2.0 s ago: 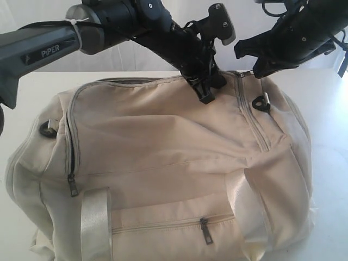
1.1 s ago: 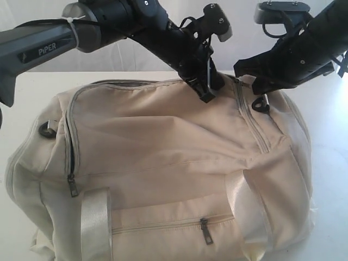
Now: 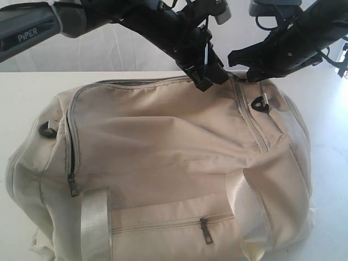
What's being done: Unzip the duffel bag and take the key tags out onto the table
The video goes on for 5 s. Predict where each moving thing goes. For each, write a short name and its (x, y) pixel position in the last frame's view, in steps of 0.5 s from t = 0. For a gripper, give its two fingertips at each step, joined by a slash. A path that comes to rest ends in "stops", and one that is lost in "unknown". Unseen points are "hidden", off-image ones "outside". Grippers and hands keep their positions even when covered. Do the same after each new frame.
robot's left gripper: (221, 67)/(229, 78) (222, 75)/(226, 82) (217, 80)/(226, 91) (229, 80)/(230, 82) (221, 77)/(223, 79) (213, 71)/(214, 72) (214, 69)/(215, 71) (212, 66)/(214, 67) (207, 73)/(209, 74) (206, 73)/(208, 74) (203, 83)/(205, 85)
robot's right gripper: (249, 79)/(249, 79) (247, 86)/(248, 86) (247, 87)/(247, 87) (246, 97)/(247, 97) (249, 89)/(249, 89) (253, 87)/(253, 87) (259, 92)/(259, 92) (267, 102)/(268, 102) (281, 127)/(282, 127) (299, 167)/(299, 167) (289, 151)/(301, 150)

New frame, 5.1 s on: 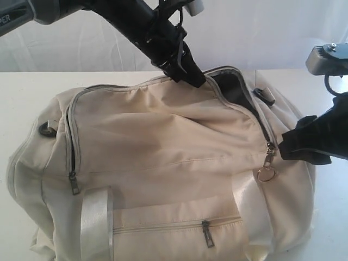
robot's left gripper: (203, 81)/(204, 82) (202, 91)/(204, 92) (204, 137)/(205, 140) outside outside (169, 183)/(188, 229) (56, 225)/outside (57, 257)/outside (83, 183)/(113, 216) (84, 230)/outside (87, 231)/outside
robot's right gripper: (282, 153)/(308, 149) (287, 123)/(326, 117) (290, 125)/(329, 118) (291, 135)/(330, 129) (291, 134)/(330, 127) (287, 133)/(326, 128) (280, 115)/(319, 113) (280, 122)/(318, 117) (232, 106)/(253, 106) (198, 178)/(198, 178) (239, 209)/(239, 209)

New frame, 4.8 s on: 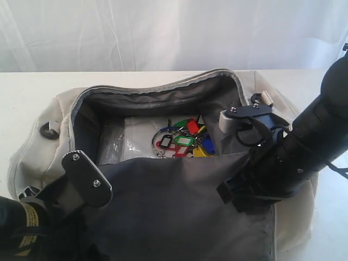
beige duffel bag: (163, 167) (163, 167) (163, 167) (164, 165) (135, 161) (126, 159) stops
ring of colourful key tags: (184, 142) (184, 142) (184, 142) (184, 139) (158, 131) (149, 130) (148, 130) (148, 130) (148, 130) (147, 130) (144, 130)
robot's left gripper: (84, 232)/outside (99, 182)/(131, 209) (15, 112)/(53, 111) (57, 127)/(65, 126) (15, 94)/(23, 91) (1, 103)/(18, 98) outside/(7, 29) outside (14, 152)/(15, 152) (17, 151)/(18, 152) (16, 148)/(17, 149)
robot's right gripper: (236, 207)/(236, 207) (238, 157)/(238, 157) (261, 125)/(261, 125) (260, 123)/(260, 123) (259, 122)/(259, 122) (254, 127)/(254, 127) (250, 126)/(250, 126) (190, 96)/(190, 96) (121, 91)/(121, 91) (104, 138)/(135, 127) (127, 140)/(134, 137)

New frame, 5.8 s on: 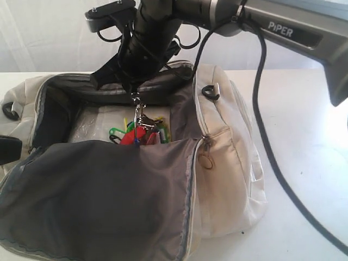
ring of colourful key tags: (140, 130) (161, 81) (264, 50) (289, 81) (290, 126) (281, 164) (280, 172) stops
robot's left gripper: (15, 148)/(17, 149) (15, 148)/(17, 149) (15, 148)/(17, 149) (19, 151)/(21, 152) (19, 151)/(21, 152) (19, 152)/(21, 152) (19, 152)/(21, 152) (19, 151)/(21, 152) (12, 131)/(14, 132) (10, 124)/(12, 125) outside
robot's right gripper: (126, 89)/(127, 89) (138, 2)/(139, 1) outside outside (303, 54)/(304, 53) (280, 114)/(281, 114) (269, 142)/(274, 142) (294, 97)/(314, 95) outside outside outside

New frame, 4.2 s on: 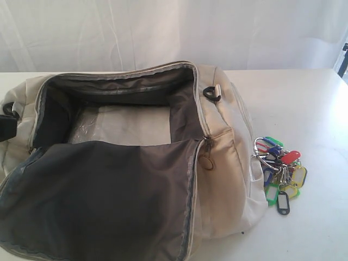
robot's left gripper: (10, 126)/(12, 126) (10, 124)/(12, 125) outside outside outside outside outside outside stops

